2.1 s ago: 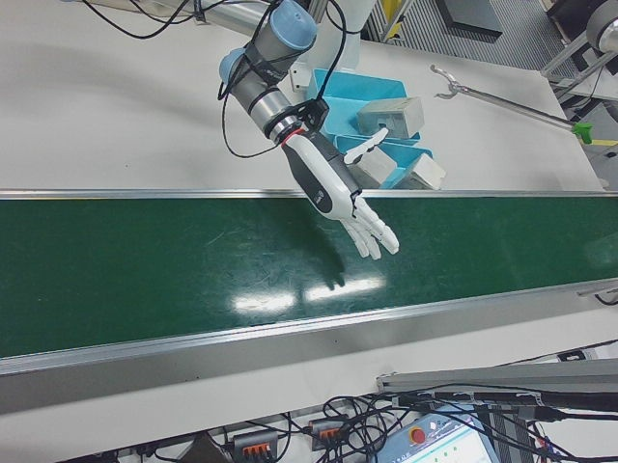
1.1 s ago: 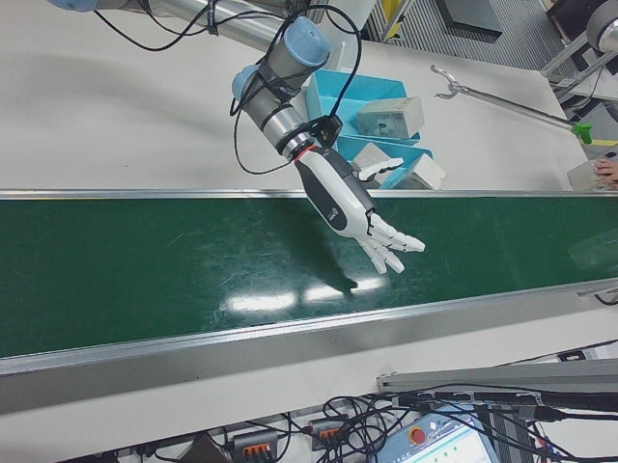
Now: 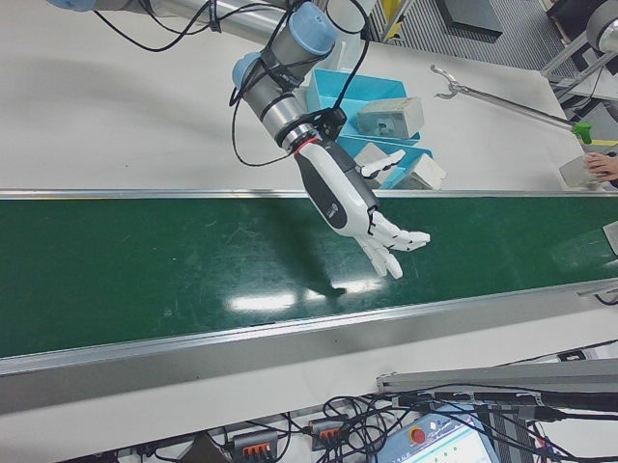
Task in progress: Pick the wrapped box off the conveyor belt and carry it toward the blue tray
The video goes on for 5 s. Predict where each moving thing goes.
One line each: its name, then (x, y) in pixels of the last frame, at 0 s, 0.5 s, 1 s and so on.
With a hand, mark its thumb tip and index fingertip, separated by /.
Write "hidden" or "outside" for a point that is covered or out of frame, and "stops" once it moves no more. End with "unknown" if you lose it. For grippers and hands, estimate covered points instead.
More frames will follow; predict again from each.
wrapped white box: (615, 236) (614, 236) (612, 235) (609, 234) (606, 232) (600, 231) (592, 231) (585, 231) (576, 231) (566, 232) (556, 232)
second wrapped white box: (582, 171) (582, 171) (582, 171) (579, 174) (576, 177) (576, 177) (585, 175) (600, 172) (595, 174) (583, 178) (590, 176)
white five-fingered robot hand: (404, 152)/(429, 237) (402, 157)/(425, 245) (400, 161)/(420, 252) (404, 167)/(425, 266) (409, 174)/(430, 281) (409, 172)/(430, 278) (409, 171)/(432, 278) (409, 170)/(433, 281) (408, 176)/(431, 280) (406, 185)/(427, 277) (406, 185)/(426, 279)

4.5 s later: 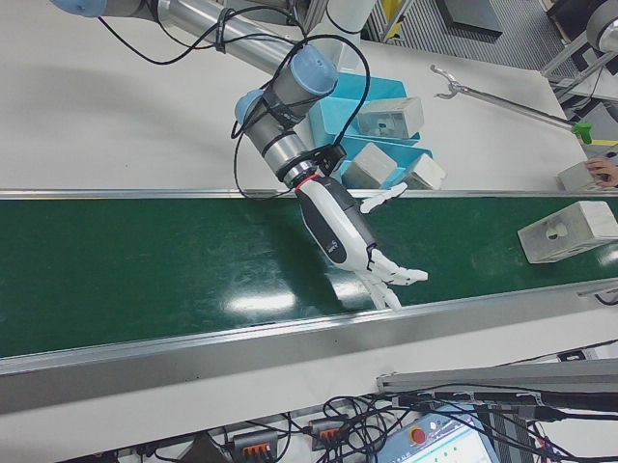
wrapped white box: (567, 231) (557, 232) (547, 233) (537, 233) (524, 234) (511, 235) (498, 235) (485, 236) (471, 237) (457, 237) (444, 237)
second wrapped white box: (582, 178) (589, 176) (596, 174) (601, 173) (588, 177) (577, 180) hidden hidden hidden hidden hidden

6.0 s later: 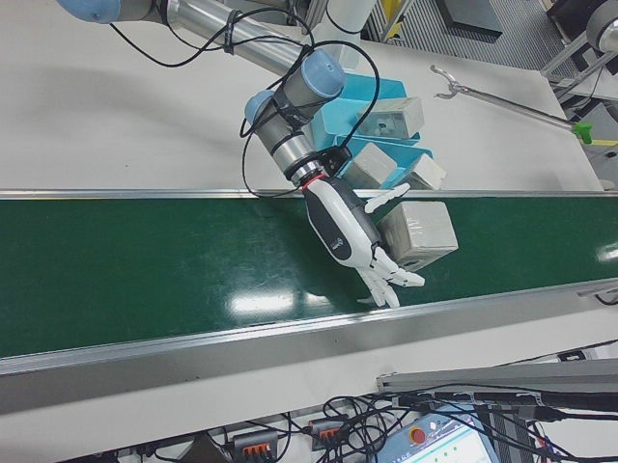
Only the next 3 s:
wrapped white box: (416, 236) (425, 214) (433, 192) (440, 166) (445, 135) (435, 121) (424, 111)
white five-fingered robot hand: (408, 185)/(424, 283) (413, 172)/(429, 256) (418, 158)/(433, 229) (426, 136)/(438, 199) (437, 105)/(444, 165) (421, 100)/(434, 150) (403, 99)/(422, 141)

